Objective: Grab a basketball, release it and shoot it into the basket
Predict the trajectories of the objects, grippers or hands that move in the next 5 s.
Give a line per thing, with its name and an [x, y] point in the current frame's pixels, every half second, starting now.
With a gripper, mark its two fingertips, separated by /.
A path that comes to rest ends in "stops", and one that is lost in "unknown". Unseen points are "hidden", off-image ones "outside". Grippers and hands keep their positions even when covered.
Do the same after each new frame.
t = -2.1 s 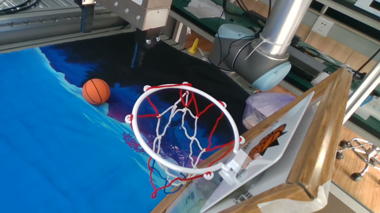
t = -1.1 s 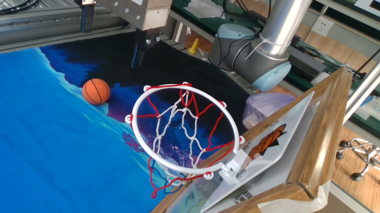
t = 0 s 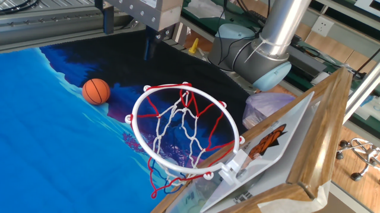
gripper: [108, 34]/[147, 60] [114, 39]/[139, 55] [117, 47]/[128, 53] [122, 49]/[125, 51] [123, 50]/[127, 53] [129, 55]/[133, 58] [133, 61]/[137, 63] [127, 63]/[131, 66] [120, 69]/[124, 70] [118, 73]/[123, 74] [122, 68]/[126, 69]

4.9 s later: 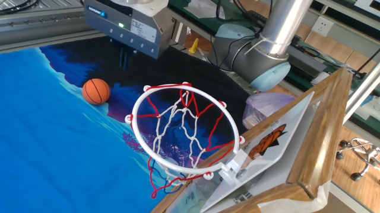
gripper: [121, 67]/[125, 69] [125, 71]/[129, 73] [92, 80]/[97, 82] [78, 77]/[110, 83] [62, 76]/[114, 85] [65, 92]/[117, 95] [73, 93]/[115, 96] [75, 94]/[116, 97] [77, 96]/[117, 98] stops

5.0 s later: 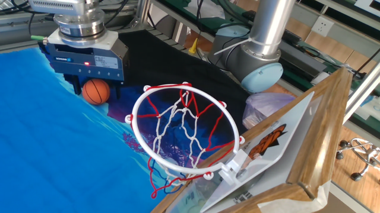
gripper: [78, 94]/[118, 99] [77, 94]/[116, 99] [76, 92]/[114, 99] [71, 89]/[109, 103] [73, 91]/[110, 103] [76, 90]/[114, 100] [77, 87]/[115, 97] [77, 84]/[113, 98] [73, 85]/[110, 102] stops

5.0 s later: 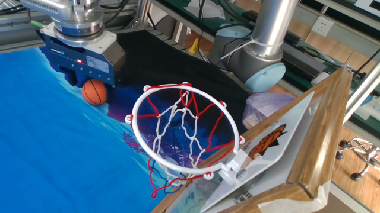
gripper: [74, 85]/[109, 104] [80, 87]/[113, 105] [72, 86]/[108, 104] [71, 86]/[108, 104] [72, 86]/[104, 99] [81, 86]/[96, 92] [87, 85]/[91, 86] [75, 77]/[101, 86] [66, 82]/[106, 92] [69, 85]/[109, 96] [77, 92]/[107, 100]

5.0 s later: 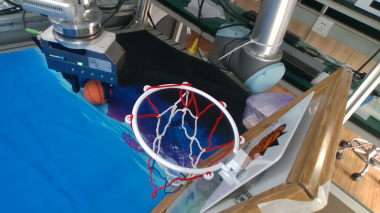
gripper: [77, 92]/[107, 100] [80, 93]/[109, 101] [80, 90]/[118, 99] [80, 91]/[118, 100] [84, 95]/[113, 103] [85, 96]/[113, 103] [87, 95]/[115, 103] [89, 93]/[116, 101] stops

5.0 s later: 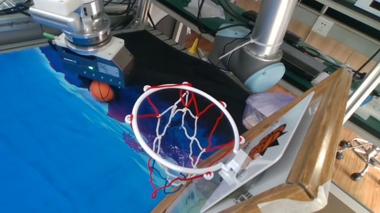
small orange basketball: [102, 89] [92, 79] [76, 54] [71, 47] [87, 56] [93, 60] [85, 59] [70, 57] [58, 55] [63, 57] [64, 58]
gripper: [88, 92]/[116, 101] [77, 78]/[108, 88] [60, 54]/[94, 62] [53, 46]/[90, 52] [66, 55]/[107, 61] [72, 59]/[113, 64] [65, 56]/[105, 65] [50, 53]/[89, 67] [39, 51]/[77, 69] [42, 53]/[82, 70] [43, 54]/[84, 70]

